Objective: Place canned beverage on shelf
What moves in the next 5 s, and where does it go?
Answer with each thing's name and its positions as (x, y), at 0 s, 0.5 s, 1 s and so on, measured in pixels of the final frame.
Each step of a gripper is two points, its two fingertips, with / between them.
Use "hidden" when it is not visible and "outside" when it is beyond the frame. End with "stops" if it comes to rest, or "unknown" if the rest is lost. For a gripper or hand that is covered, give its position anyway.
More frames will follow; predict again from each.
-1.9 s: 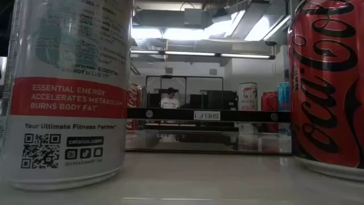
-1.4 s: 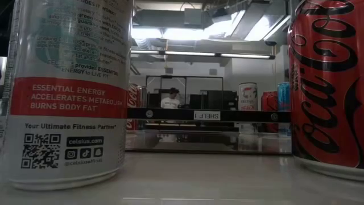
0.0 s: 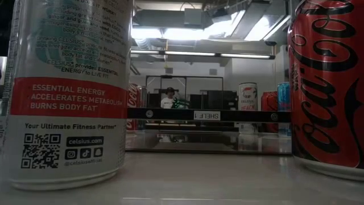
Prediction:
black robot gripper: outside outside outside outside outside outside (227, 28)/(236, 37) (235, 58)/(245, 62) (233, 71)/(245, 74) (237, 72)/(253, 76) (241, 74)/(257, 78)

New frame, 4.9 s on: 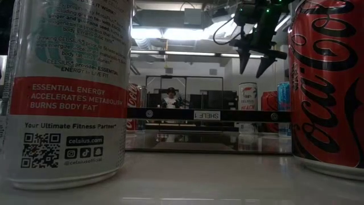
black robot gripper: (241, 74)/(257, 78) (241, 74)/(257, 78) (241, 74)/(257, 78) (237, 72)/(256, 78) (233, 70)/(255, 78) (231, 73)/(255, 81) (232, 80)/(257, 86) (235, 88)/(261, 91) (236, 89)/(260, 91) (238, 89)/(258, 91) (237, 89)/(257, 89)

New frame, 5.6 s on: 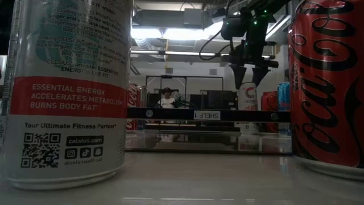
white Celsius peach can: (248, 108) (248, 108) (244, 107) (237, 99) (232, 92) (226, 84) (221, 78) (219, 81) (218, 86) stops
black robot gripper: (237, 89)/(255, 88) (237, 89)/(255, 87) (236, 86)/(252, 84) (231, 76)/(246, 75) (227, 68)/(241, 67) (222, 60)/(236, 60) (219, 53)/(231, 53) (218, 54)/(230, 55) (216, 60)/(227, 59) stops

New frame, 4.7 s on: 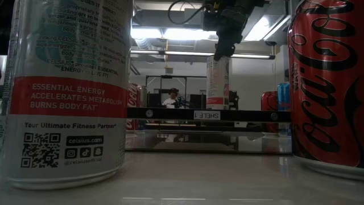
black robot gripper: (216, 61)/(226, 60) (214, 60)/(226, 61) (214, 60)/(226, 61) (214, 61)/(226, 62) (214, 62)/(226, 62) (214, 61)/(224, 61) (212, 58)/(218, 58) (209, 43)/(213, 43) outside outside outside

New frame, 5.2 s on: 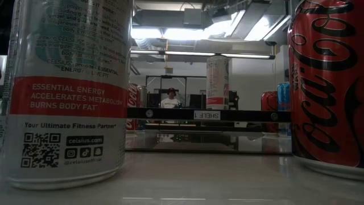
black robot gripper: outside outside outside outside outside (219, 85)/(222, 87) (218, 93)/(220, 95) (213, 92)/(216, 93) (214, 92)/(217, 94) (214, 93)/(217, 94) (217, 89)/(220, 90)

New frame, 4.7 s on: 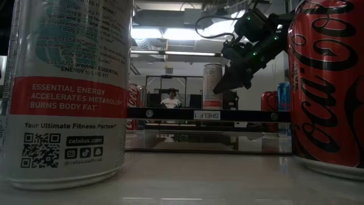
black robot gripper: (214, 92)/(217, 93) (220, 86)/(223, 87) (226, 79)/(228, 80) (230, 73)/(233, 74) (227, 71)/(230, 72) (225, 68)/(228, 69) stops

